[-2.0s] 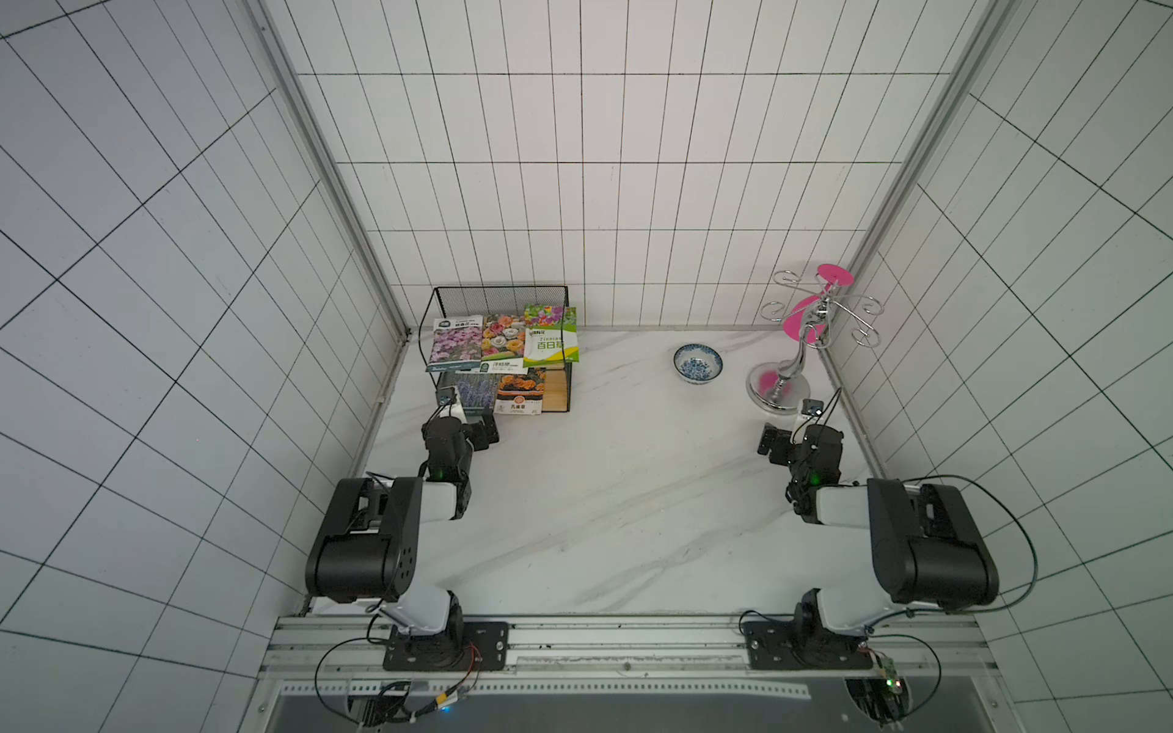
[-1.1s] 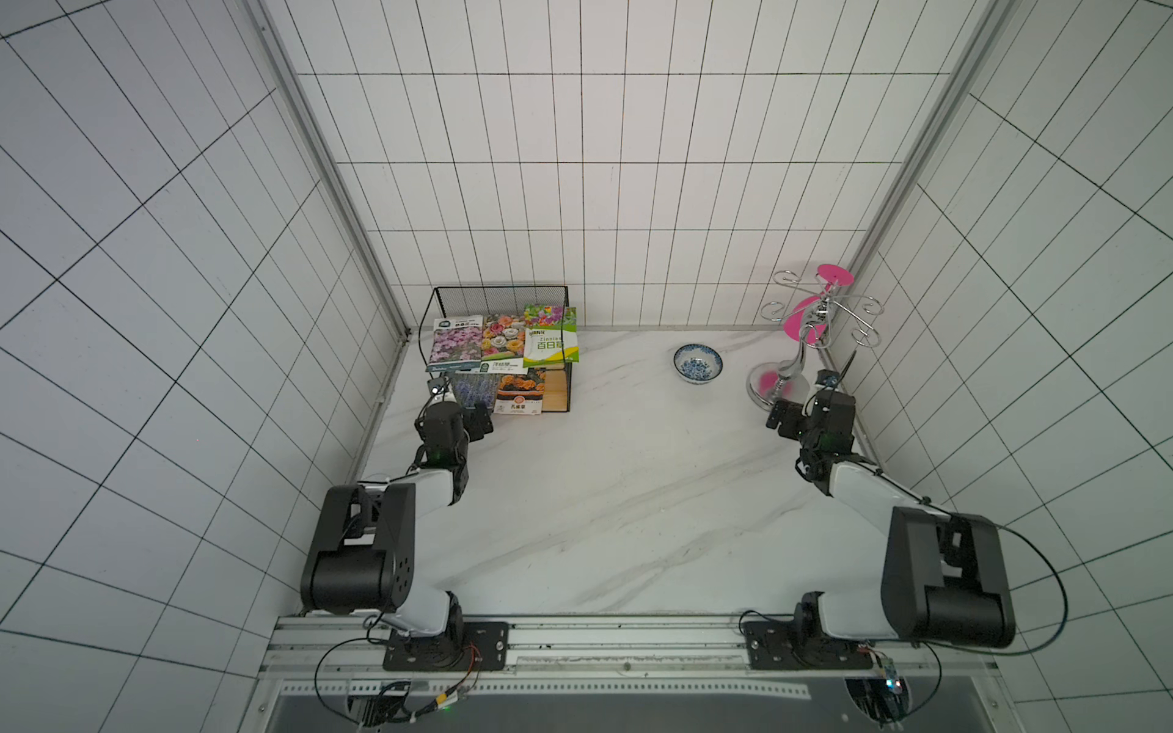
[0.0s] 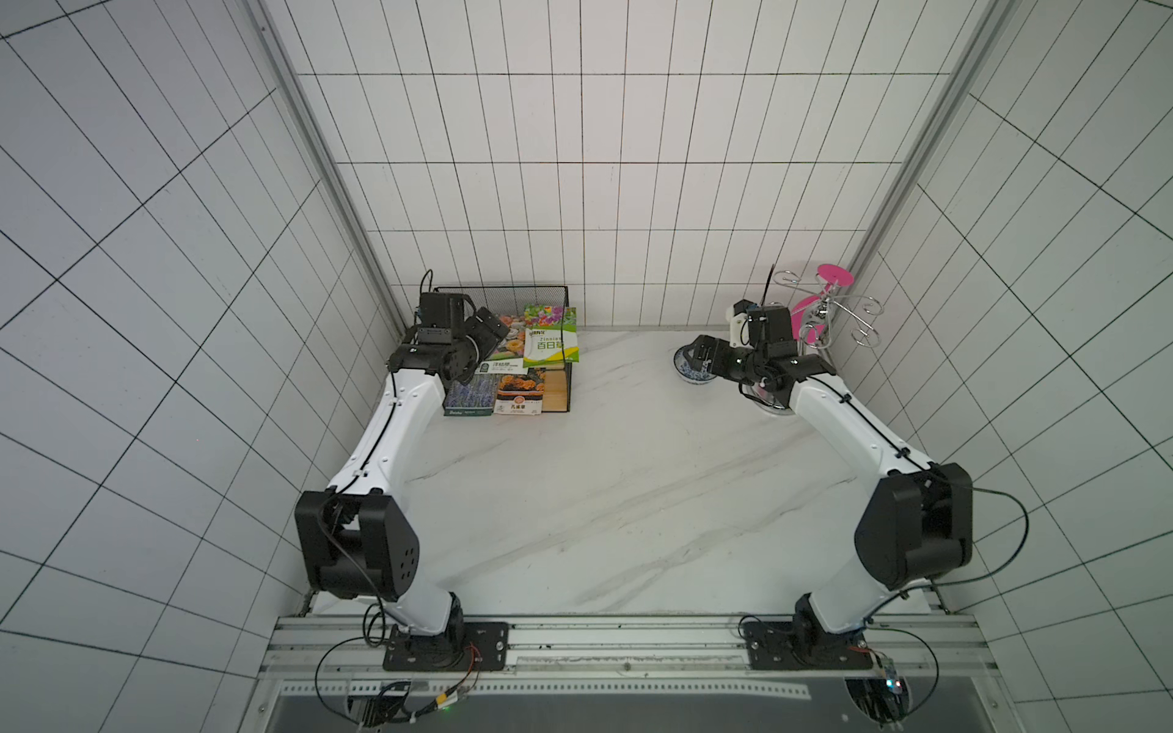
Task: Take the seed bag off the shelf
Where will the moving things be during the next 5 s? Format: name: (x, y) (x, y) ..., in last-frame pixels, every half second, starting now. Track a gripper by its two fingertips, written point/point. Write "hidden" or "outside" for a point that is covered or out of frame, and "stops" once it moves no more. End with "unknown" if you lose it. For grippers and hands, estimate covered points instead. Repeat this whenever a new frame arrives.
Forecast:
green and white seed bag: (552, 335) (552, 335) (552, 335) (552, 335) (552, 335) (554, 335) (554, 335) (553, 335) (545, 334) (525, 330) (514, 361)
robot's left gripper: (476, 360)/(503, 325) (504, 338)/(535, 315) (519, 330)/(549, 311) (528, 328)/(553, 310) (532, 324)/(544, 314) (530, 326)/(539, 318) (530, 330)/(539, 321) (533, 332)/(537, 329) (534, 330)/(534, 330) (504, 318)/(504, 318) (487, 337)/(487, 337)

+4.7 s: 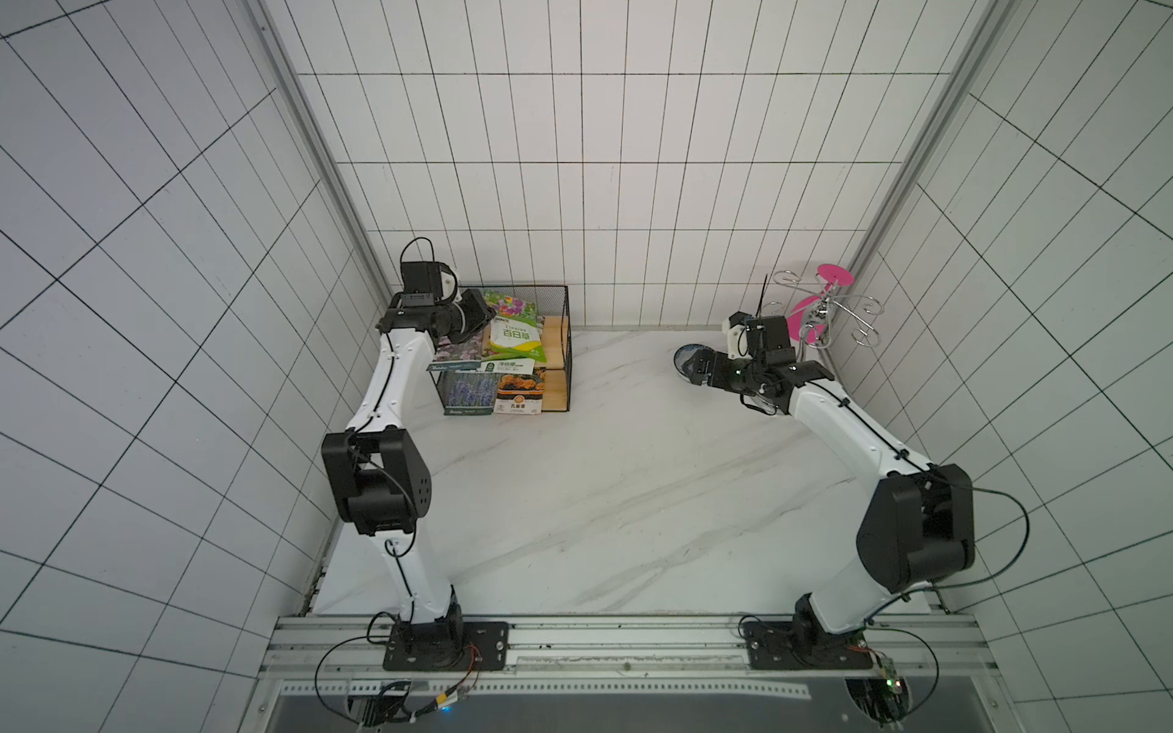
green and white seed bag: (515, 328) (514, 383) (557, 433) (607, 439) (621, 440) stops
robot's left gripper: (495, 313)/(495, 313) (487, 360)/(487, 360) (540, 425)/(540, 425) (597, 423)/(598, 423) (597, 425)/(610, 416) (553, 400)/(573, 385) (487, 397)/(515, 368) (488, 390)/(513, 361) (496, 378)/(512, 356) (503, 363)/(508, 358) (507, 367)/(507, 367)

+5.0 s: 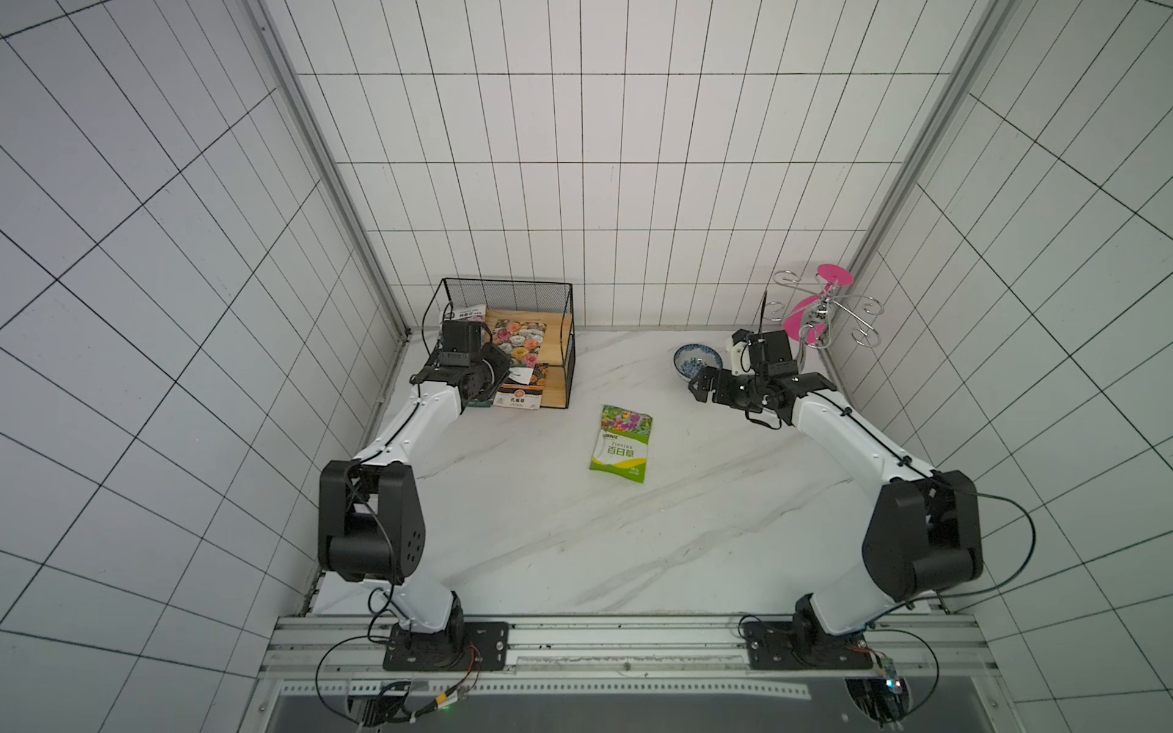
multicolored flower seed bag: (515, 350) (522, 348) (522, 339) (524, 324) (518, 321) (522, 377) (535, 436) (549, 454) stops
robot's left gripper: (507, 367)/(507, 367) (511, 363)/(511, 363) (512, 356)/(512, 356) (517, 332)/(517, 331) (511, 320)/(511, 320) (507, 384)/(507, 384) (526, 461)/(527, 460) (519, 473)/(529, 453) (471, 436)/(491, 395) (452, 404)/(465, 362) (457, 371)/(464, 330)

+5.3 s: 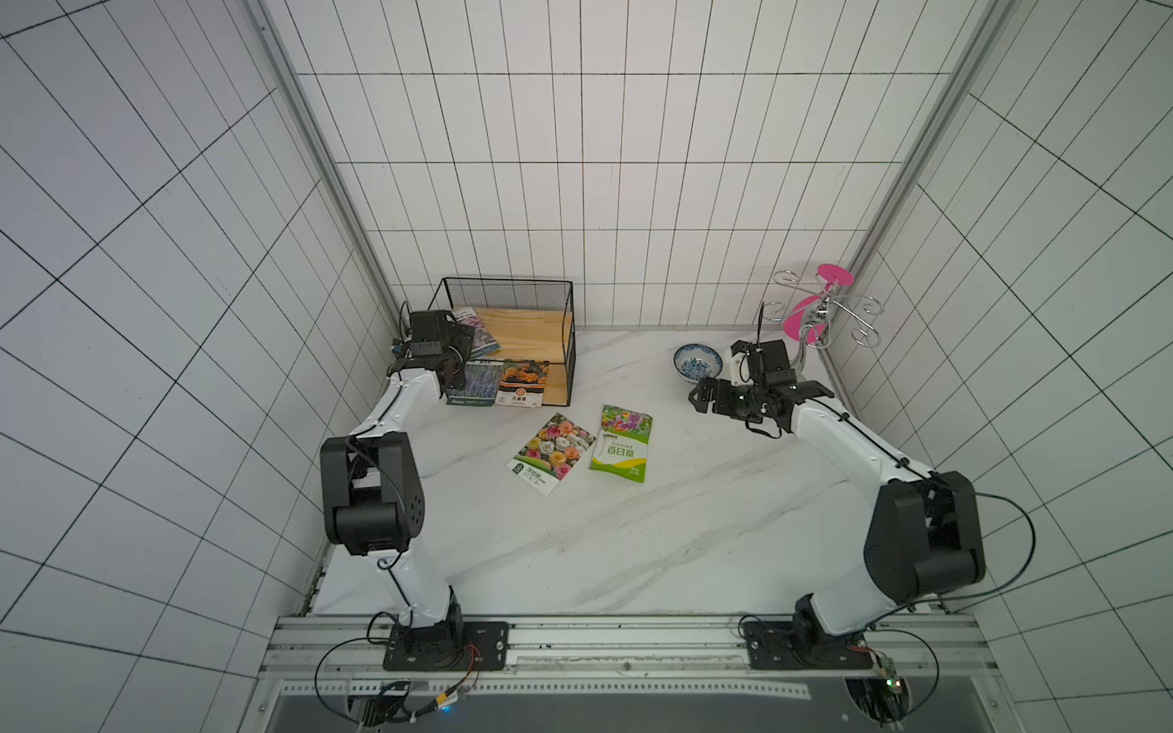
pink flower seed bag: (464, 334) (464, 335) (464, 337) (467, 336) (515, 335) (575, 335) (628, 353) (667, 413) (681, 440) (683, 449) (683, 453)
robot's left gripper: (460, 370)/(466, 332) (460, 364)/(463, 344) (460, 354)/(461, 347) (464, 347)/(465, 344) (470, 360)/(471, 357) (547, 344)/(548, 341) (622, 363)/(624, 361) (664, 418)/(665, 415) (672, 448)/(678, 441) (671, 457)/(691, 432) (667, 476)/(693, 443)
robot's right gripper: (691, 396)/(729, 405) (692, 396)/(731, 404) (692, 399)/(731, 407) (692, 399)/(731, 407) (693, 398)/(732, 405) (716, 393)/(756, 405) (735, 400)/(776, 414) (746, 407)/(788, 423) (745, 416)/(787, 435) (745, 416)/(787, 435) (736, 396)/(778, 412)

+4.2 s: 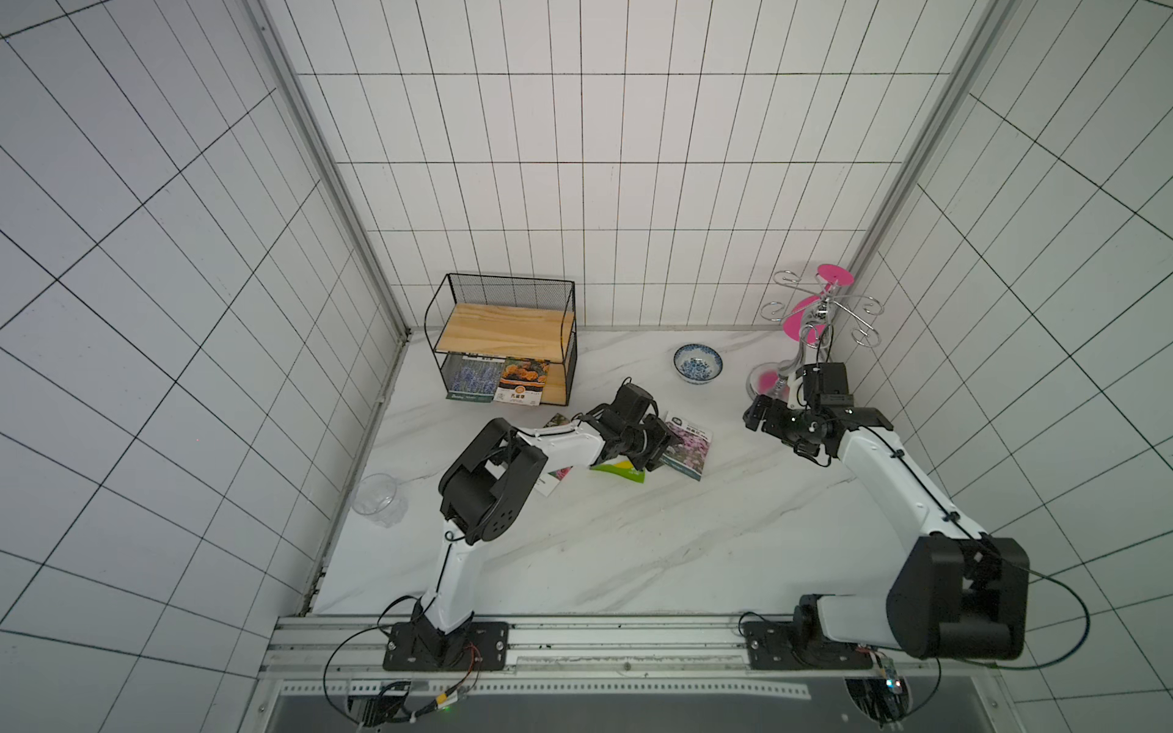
robot's left gripper: (671, 457)/(683, 441) (669, 464)/(691, 436) (665, 481)/(691, 446) (587, 436)/(614, 402) (487, 431)/(512, 397) (468, 426)/(487, 393) (472, 409)/(485, 380) (476, 397)/(482, 380) (479, 395)/(482, 388) (480, 390)/(481, 389) (472, 366)/(472, 365)
robot's right gripper: (745, 416)/(787, 434) (744, 415)/(786, 434) (730, 387)/(772, 401) (721, 387)/(762, 400) stops

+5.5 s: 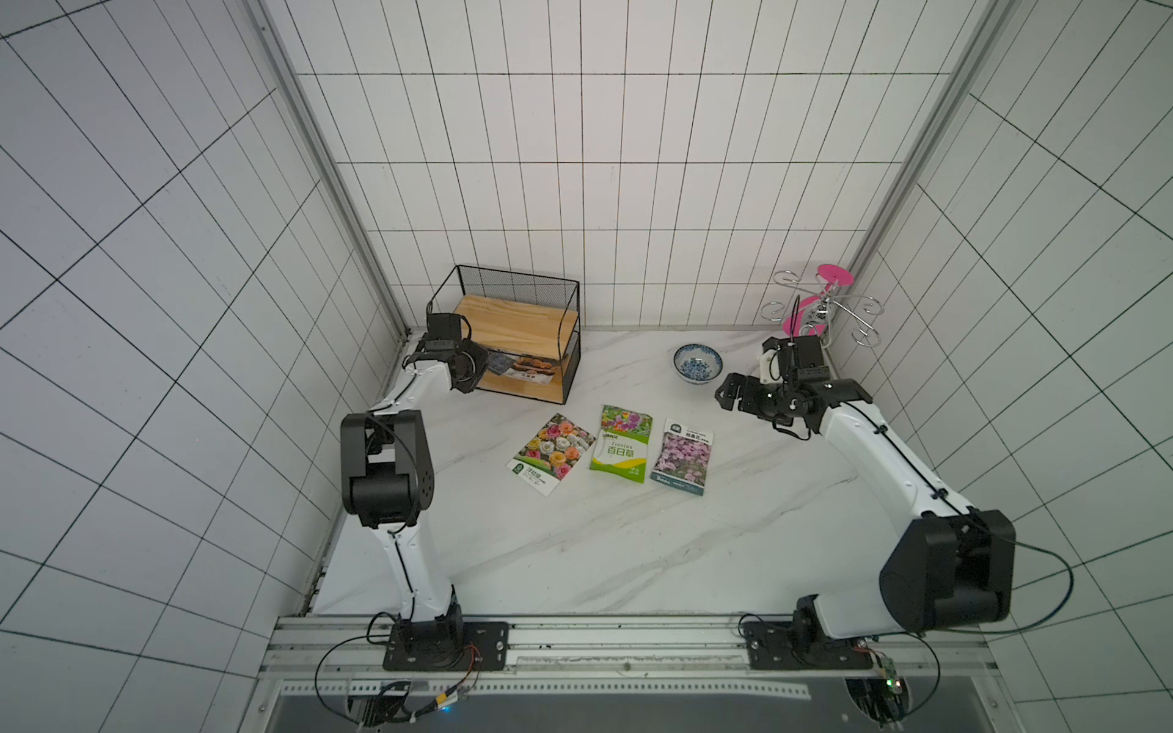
blue lavender seed bag: (495, 361) (477, 381) (482, 426) (485, 440) stops
orange flower seed bag: (533, 366) (536, 376) (537, 377) (537, 377) (537, 377) (537, 377) (537, 377) (539, 372) (535, 375) (537, 391) (575, 429)
robot's left gripper: (483, 365)/(483, 365) (464, 383)/(464, 383) (463, 451)/(464, 448) (462, 455)/(478, 429) (512, 415)/(523, 390) (527, 403)/(535, 378) (532, 399)/(538, 379) (533, 392)/(534, 389) (531, 384)/(532, 384) (523, 398)/(523, 398) (564, 433)/(564, 433)

